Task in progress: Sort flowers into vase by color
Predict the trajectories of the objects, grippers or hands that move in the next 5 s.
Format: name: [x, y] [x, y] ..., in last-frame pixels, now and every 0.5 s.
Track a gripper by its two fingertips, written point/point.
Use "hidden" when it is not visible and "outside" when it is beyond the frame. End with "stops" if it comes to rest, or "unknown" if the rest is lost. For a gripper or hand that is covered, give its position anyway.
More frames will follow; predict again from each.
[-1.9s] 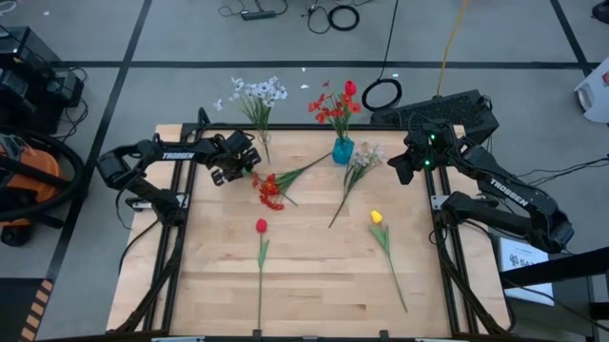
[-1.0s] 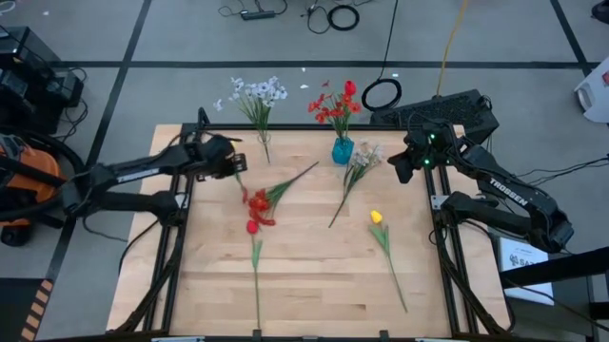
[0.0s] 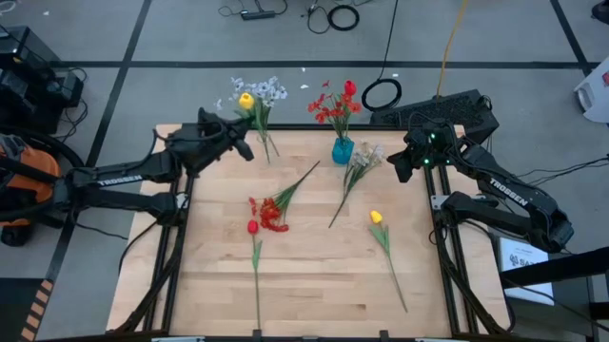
yellow tulip: [257, 120] [247, 109] [259, 117] [265, 119] [271, 121] stops
yellow tulip: [385, 248] [385, 248] [385, 248] [385, 248] [385, 248] [385, 248] [385, 248] [385, 248] [385, 248] [385, 248] [374, 231]
robot's left gripper: [252, 116]/[252, 116] [239, 102]/[239, 102] [255, 116]/[255, 116] [258, 127]/[261, 128] [247, 130]/[254, 133] [236, 156]/[241, 161] [235, 168]/[239, 174] [232, 184]/[236, 190] [231, 189]/[235, 194] [234, 189]/[237, 194] [255, 180]/[257, 185]
robot's right gripper: [386, 160]/[387, 159] [387, 160]/[388, 159] [387, 160]/[388, 159] [386, 160]/[387, 159] [384, 165]/[384, 164] [372, 175]/[372, 175] [357, 186]/[357, 186] [366, 213]/[366, 213] [380, 240]/[385, 237] [384, 256]/[392, 253] [375, 245]/[375, 245]

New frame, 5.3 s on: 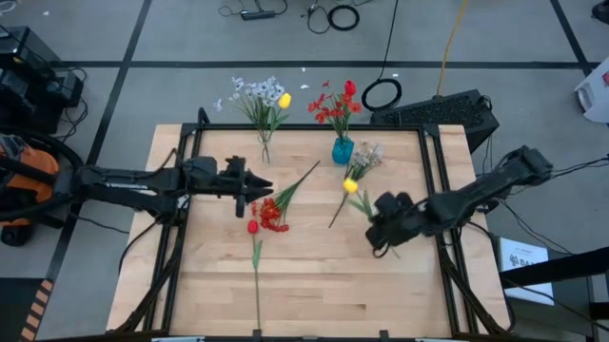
yellow tulip: [366, 209] [348, 175] [342, 179] [342, 179] [341, 174] [336, 178] [336, 176] [336, 175] [328, 167] [286, 131] [260, 110]
robot's left gripper: [273, 184]/[273, 191] [310, 184]/[311, 192] [337, 185]/[336, 194] [341, 186]/[340, 195] [340, 182]/[340, 190] [340, 181]/[340, 189] [340, 182]/[340, 188] [340, 184]/[340, 185] [337, 183]/[337, 184] [294, 139]/[294, 139] [261, 106]/[261, 106]
robot's right gripper: [370, 219]/[370, 219] [349, 188]/[349, 188] [342, 191]/[342, 191] [341, 189]/[341, 188] [337, 186]/[337, 186] [335, 188]/[335, 188] [335, 189]/[336, 188] [336, 189]/[336, 188] [341, 196]/[342, 191] [353, 199]/[355, 195] [352, 200]/[354, 196]

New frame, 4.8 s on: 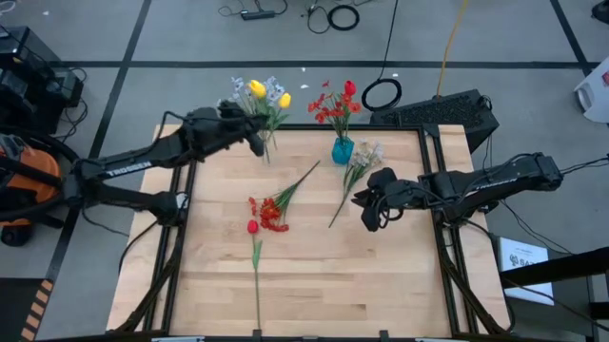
yellow tulip: [262, 110] [257, 109] [255, 109] [259, 116] [261, 124] [262, 127] [264, 133] [263, 139] stops
robot's left gripper: [269, 115]/[269, 115] [256, 99]/[256, 99] [258, 110]/[258, 110] [262, 118]/[263, 119] [261, 118]/[267, 122] [253, 120]/[259, 125] [247, 147]/[253, 151] [256, 182]/[262, 185] [254, 206]/[260, 210] [245, 240]/[252, 243] [252, 256]/[259, 260]
robot's right gripper: [352, 200]/[354, 196] [352, 192]/[355, 189] [353, 186]/[356, 183] [353, 180]/[356, 177] [352, 180]/[355, 177] [352, 180]/[355, 177] [352, 180]/[355, 177] [353, 181]/[356, 177] [354, 188]/[357, 186] [349, 224]/[349, 223] [348, 234]/[348, 234]

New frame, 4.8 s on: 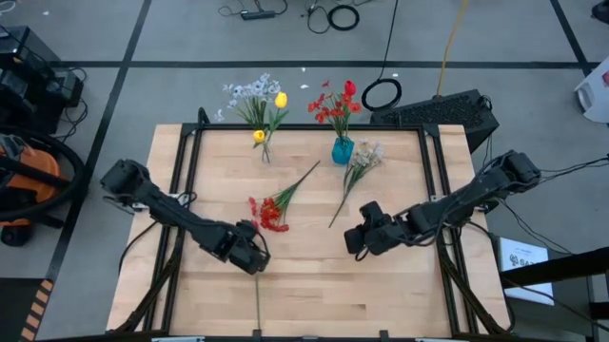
red tulip: [256, 259] [256, 259] [267, 248] [304, 221] [339, 201] [344, 205] [345, 207] [345, 208] [348, 195] [354, 158] [359, 123]
robot's left gripper: [250, 251]/[256, 255] [254, 258]/[258, 260] [268, 246]/[268, 246] [299, 198]/[299, 198] [339, 210]/[339, 210] [343, 213]/[343, 213] [343, 214]/[343, 214] [342, 213]/[343, 218] [319, 203]/[321, 209] [274, 186]/[276, 191] [243, 174]/[244, 179]
robot's right gripper: [348, 233]/[348, 233] [347, 234]/[347, 234] [357, 238]/[357, 238] [363, 228]/[363, 228] [361, 205]/[361, 205] [348, 209]/[347, 203] [339, 215]/[339, 210] [339, 213]/[339, 213] [343, 201]/[343, 201] [343, 165]/[343, 165] [356, 118]/[356, 118]

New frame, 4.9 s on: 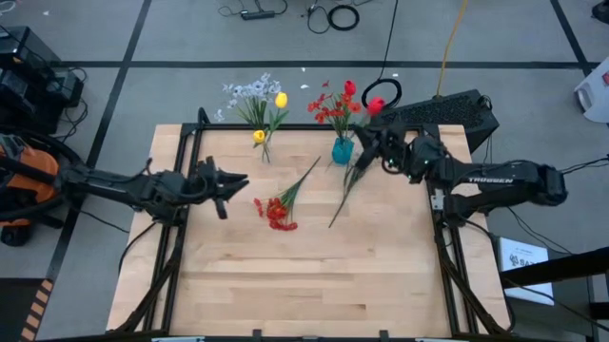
red tulip: [360, 124] [356, 119] [353, 114] [349, 122] [355, 123] stops
robot's left gripper: [248, 177]/[249, 181] [235, 169]/[236, 173] [235, 169]/[236, 173] [235, 169]/[236, 173] [236, 169]/[237, 173] [246, 170]/[248, 175] [262, 172]/[264, 177] [277, 181]/[279, 186] [272, 182]/[275, 187] [268, 181]/[270, 186] [267, 182]/[269, 187]
robot's right gripper: [353, 124]/[353, 124] [364, 102]/[364, 102] [351, 109]/[351, 109] [345, 121]/[347, 120] [351, 118]/[358, 114] [362, 137]/[369, 133] [376, 160]/[377, 160] [380, 176]/[380, 176] [368, 197]/[368, 197] [353, 192]/[355, 192] [342, 196]/[354, 196]

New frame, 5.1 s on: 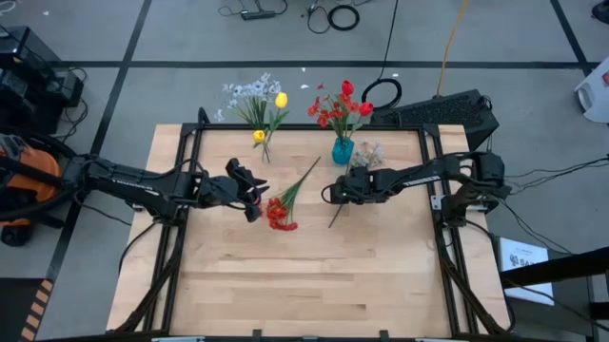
white flower bunch: [359, 171] [361, 173] [377, 176] [357, 156] [312, 148] [292, 158] [285, 161] [285, 161] [251, 128] [212, 100] [208, 91]
robot's left gripper: [267, 181]/[269, 186] [267, 181]/[269, 186] [271, 178]/[274, 183] [280, 177]/[282, 182] [299, 189]/[300, 194] [304, 191]/[305, 196] [304, 190]/[305, 195] [305, 192]/[305, 193] [282, 157]/[282, 157] [243, 115]/[243, 116] [234, 104]/[234, 104]
robot's right gripper: [342, 197]/[355, 197] [354, 200]/[357, 200] [387, 205]/[387, 205] [367, 196]/[367, 196] [325, 192]/[325, 192] [308, 200]/[308, 200] [303, 199]/[303, 199] [303, 198]/[303, 198] [304, 200]/[306, 195] [305, 202]/[307, 196] [307, 196]/[310, 190]

